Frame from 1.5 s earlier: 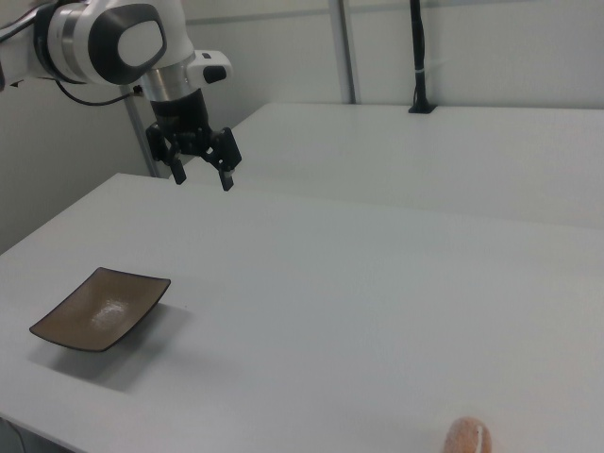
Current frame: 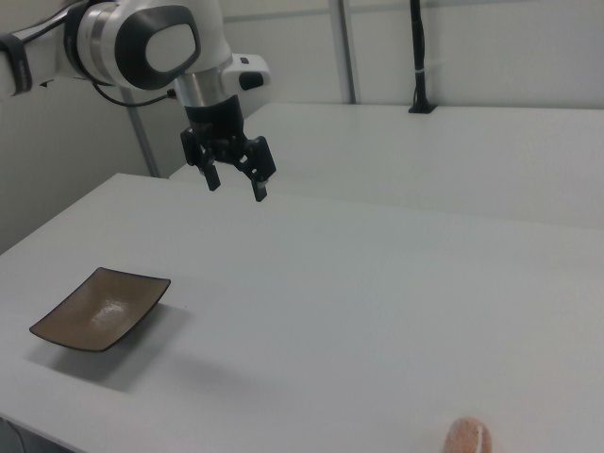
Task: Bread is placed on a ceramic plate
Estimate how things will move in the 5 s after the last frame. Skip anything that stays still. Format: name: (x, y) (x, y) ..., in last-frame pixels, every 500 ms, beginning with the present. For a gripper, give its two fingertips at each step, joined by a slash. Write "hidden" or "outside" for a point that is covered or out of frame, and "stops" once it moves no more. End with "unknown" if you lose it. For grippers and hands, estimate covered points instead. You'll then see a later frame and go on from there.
oval bread roll: (467, 450) (467, 450) (467, 450) (467, 450) (467, 450) (467, 450) (467, 450) (457, 440) (447, 430) (379, 356) (286, 258)
gripper: (261, 200)/(219, 190) (306, 221)/(259, 210) (401, 261)/(344, 251) (472, 349)/(412, 334) (487, 416)/(427, 400) (505, 445)/(441, 439) outside outside outside (398, 350)/(385, 349) (290, 260)/(279, 260)

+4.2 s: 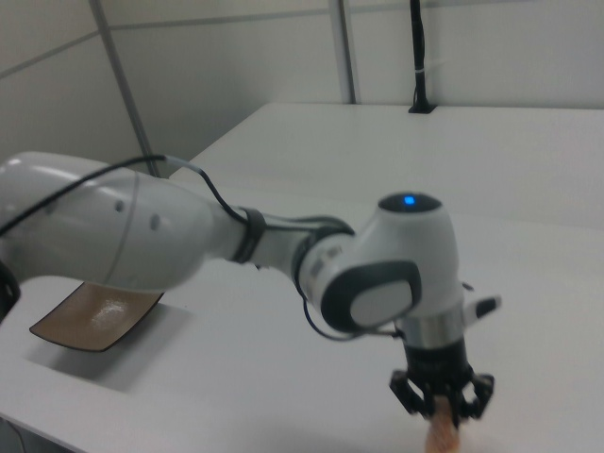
oval bread roll: (444, 427) (350, 323) (261, 258) (181, 255) (102, 253) (103, 276) (104, 299) (105, 307) stops
gripper: (460, 436)/(446, 435) (364, 312)/(351, 312) (254, 245)/(243, 245) (162, 231)/(152, 232) (111, 261)/(101, 262) (105, 297)/(95, 298) (112, 312)/(102, 313) (118, 309)/(93, 311) (120, 294)/(87, 296) (128, 233)/(97, 233) (155, 197)/(125, 190)

